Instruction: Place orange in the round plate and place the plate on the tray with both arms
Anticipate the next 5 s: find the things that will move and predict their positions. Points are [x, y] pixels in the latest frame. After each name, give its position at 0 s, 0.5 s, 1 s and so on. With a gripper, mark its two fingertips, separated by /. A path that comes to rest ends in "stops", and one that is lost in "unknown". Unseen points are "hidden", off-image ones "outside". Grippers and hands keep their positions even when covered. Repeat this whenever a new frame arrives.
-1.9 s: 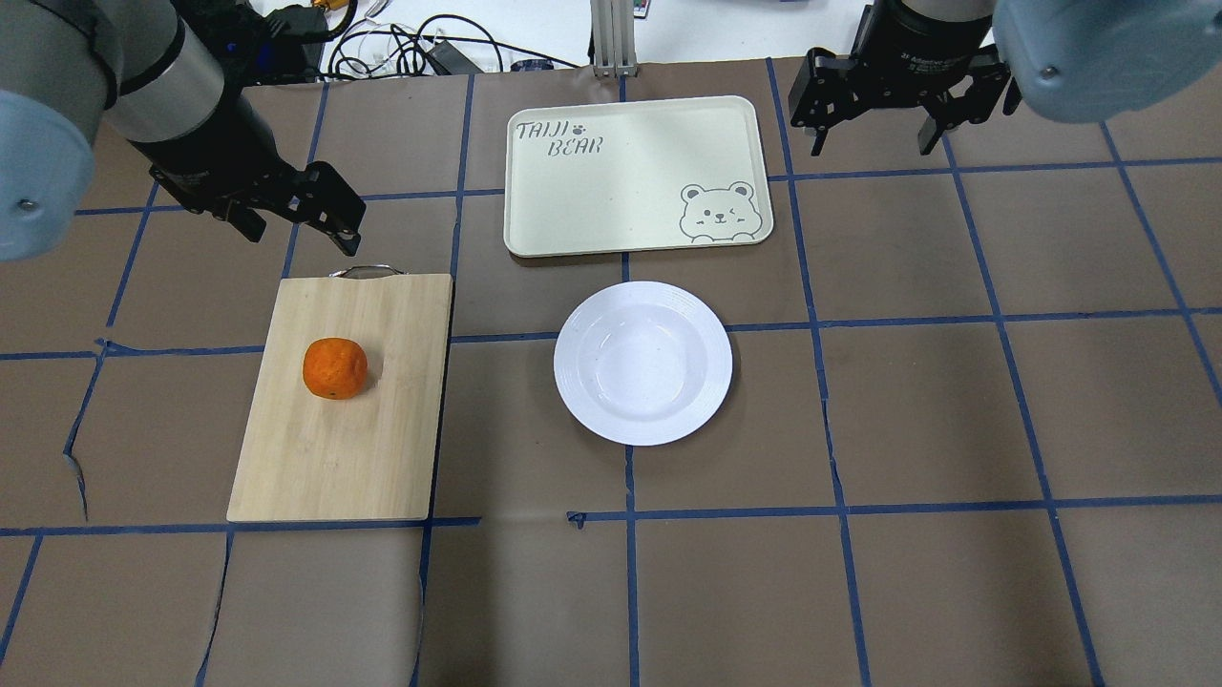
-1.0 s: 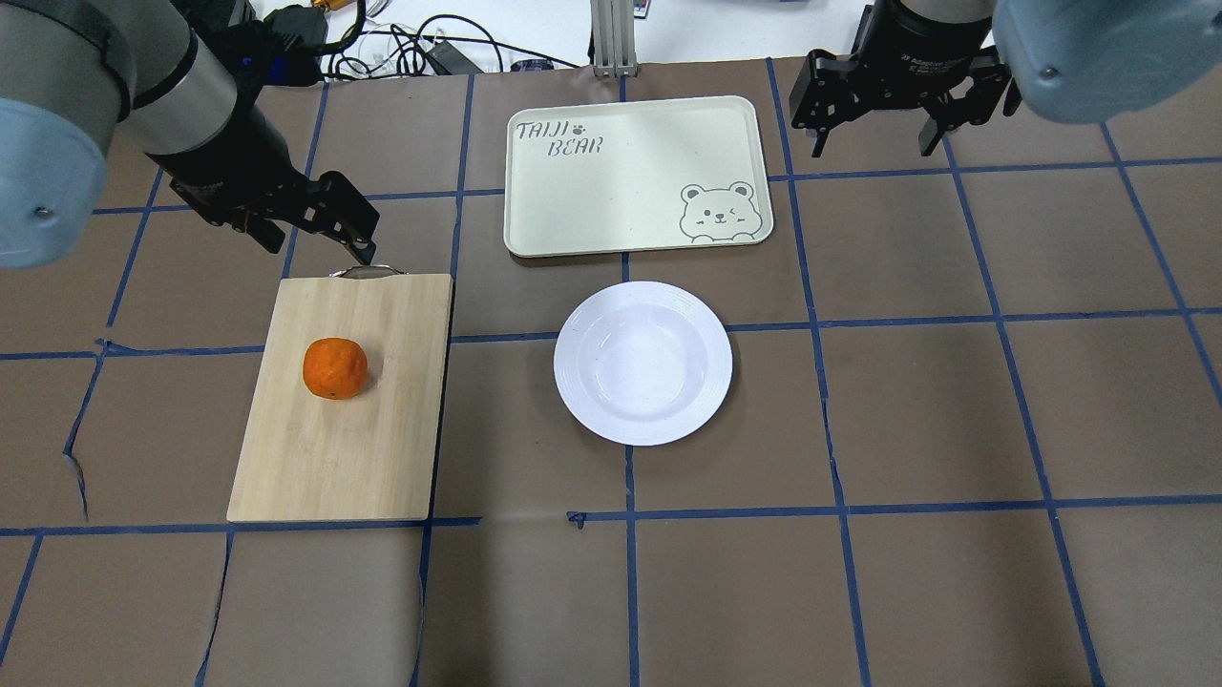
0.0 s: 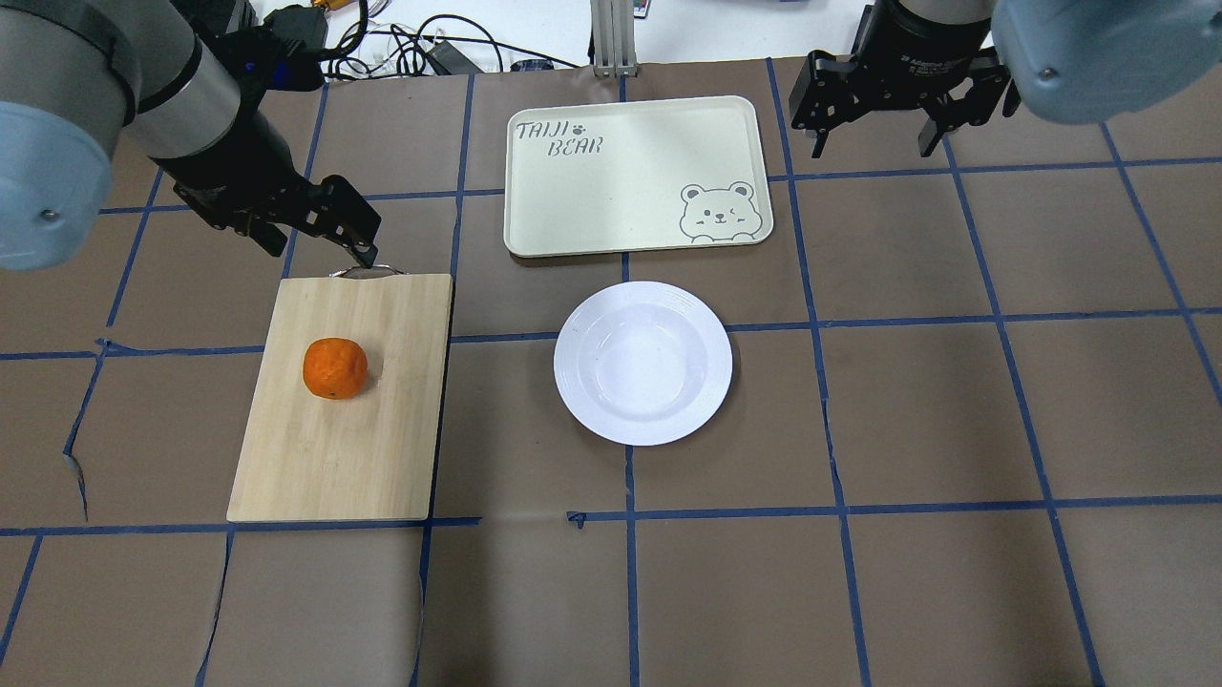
orange: [334, 368] [334, 368] [334, 368] [334, 368] [334, 368] [334, 368] [334, 368] [333, 369] [331, 370] [329, 372] [330, 343]
robot's left gripper: [285, 249]/[369, 259] [286, 250]/[369, 259] [286, 250]/[369, 259] [285, 248]/[368, 257] [265, 247]/[348, 253] [234, 300]/[312, 296] [261, 351]/[331, 342] [281, 368]/[348, 357] [291, 379]/[356, 367] [301, 385]/[362, 373] [310, 367]/[359, 355]

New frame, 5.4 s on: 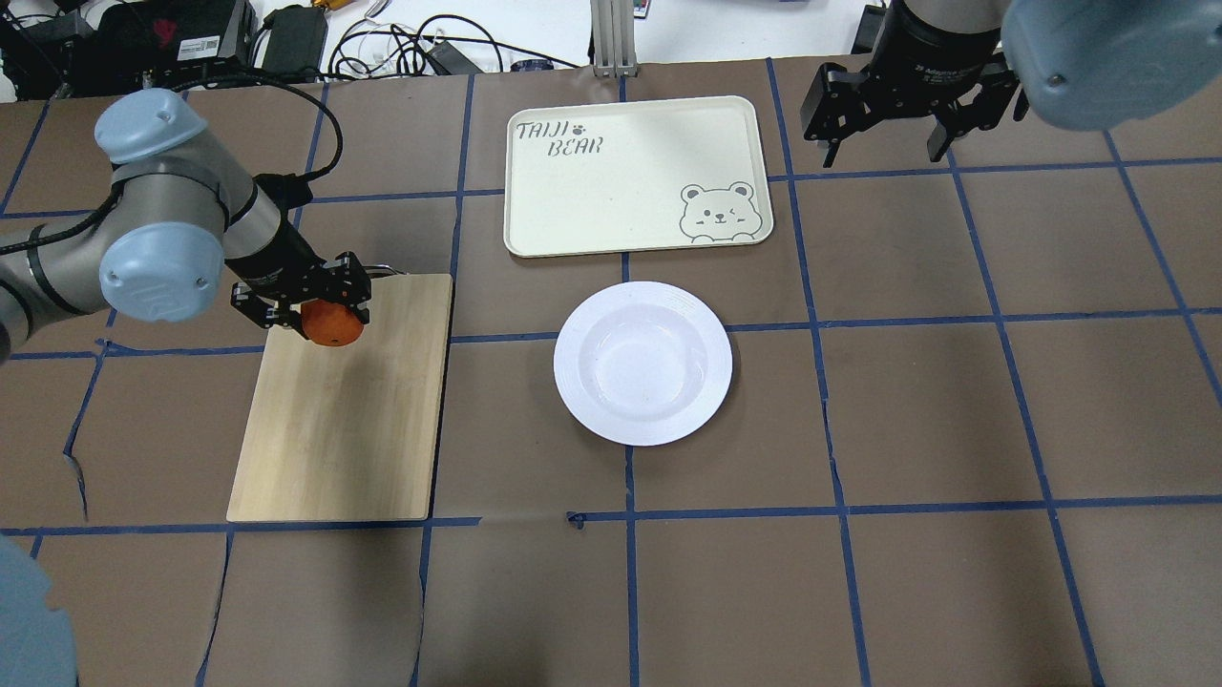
orange: [332, 317] [442, 278] [527, 278] [596, 303] [652, 332] [642, 373] [666, 343] [670, 349] [672, 349] [665, 349] [658, 349]
robot's left gripper: [313, 334]/[364, 319] [389, 281]/[439, 259] [550, 300]/[600, 277] [627, 334]/[676, 314] [624, 334]/[690, 308] [577, 290]/[645, 266] [462, 254]/[533, 233] [376, 231]/[449, 206] [325, 234]/[401, 214] [317, 240]/[394, 222] [307, 239]/[387, 223]
robot's right gripper: [830, 158]/[928, 153] [829, 158]/[927, 153] [829, 159]/[927, 154] [829, 160]/[927, 155] [818, 166]/[913, 164] [772, 207]/[854, 214] [730, 279]/[799, 291] [712, 316]/[775, 328] [710, 323]/[772, 335] [714, 333]/[775, 341] [696, 351]/[757, 361]

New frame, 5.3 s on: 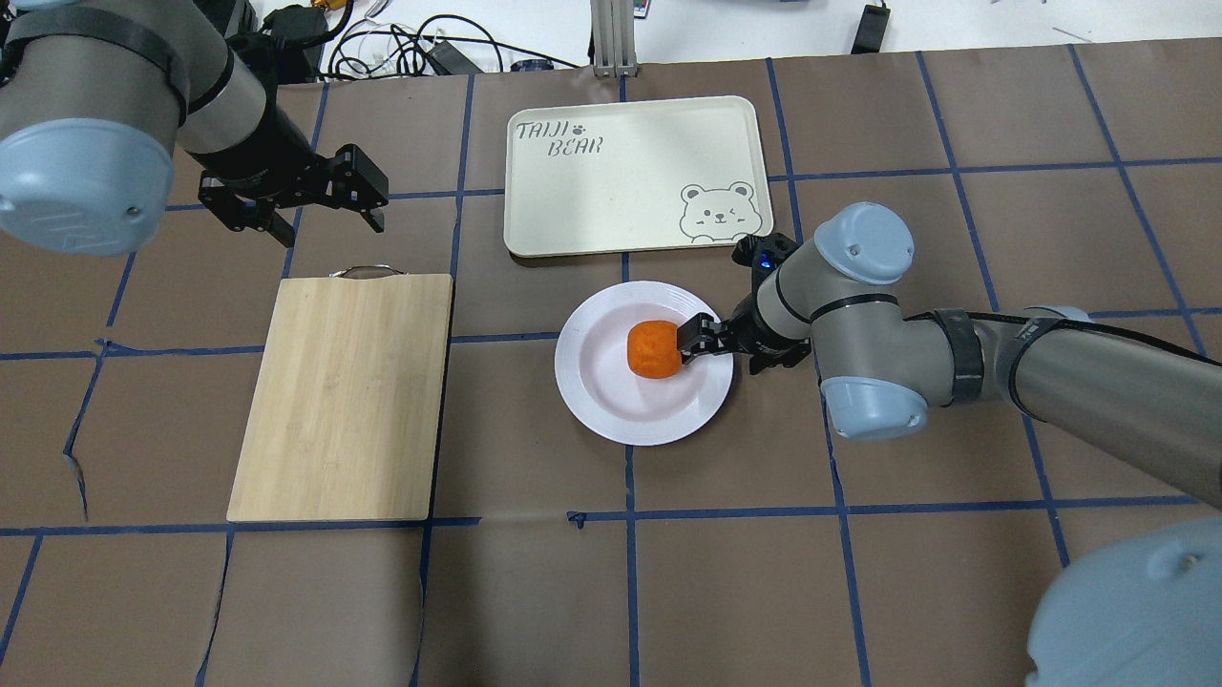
orange: [655, 349] [645, 349] [636, 349] [638, 349] [626, 328] [613, 288] [606, 241] [597, 147] [590, 135] [587, 146] [602, 154]
white round plate: [644, 363] [644, 363] [644, 363] [646, 363] [646, 347] [645, 306] [644, 251] [629, 159] [621, 145] [619, 155] [621, 162]
robot's left gripper: [281, 242]/[365, 229] [262, 251]/[349, 240] stops
robot's right gripper: [685, 355]/[746, 367] [673, 356]/[732, 370] [672, 358]/[723, 371] [686, 364]/[708, 370] [694, 350]/[702, 353] [698, 316]/[703, 317] [695, 235]/[700, 236] [680, 152]/[684, 154] [667, 146]/[671, 148] [666, 150]/[679, 157] [704, 107]/[760, 127]

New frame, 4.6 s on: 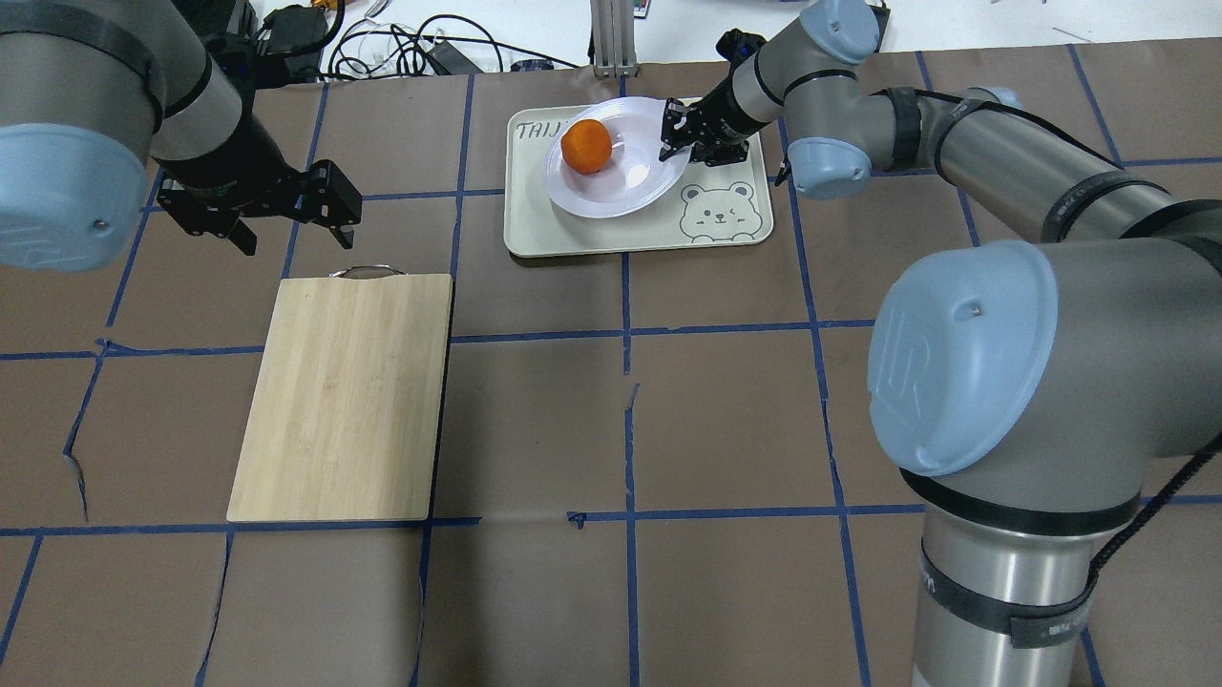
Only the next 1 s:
orange: [586, 147] [604, 156] [608, 161]
robot's right gripper: [666, 145]/[685, 156] [715, 103]/[776, 120] [788, 93]/[875, 95]

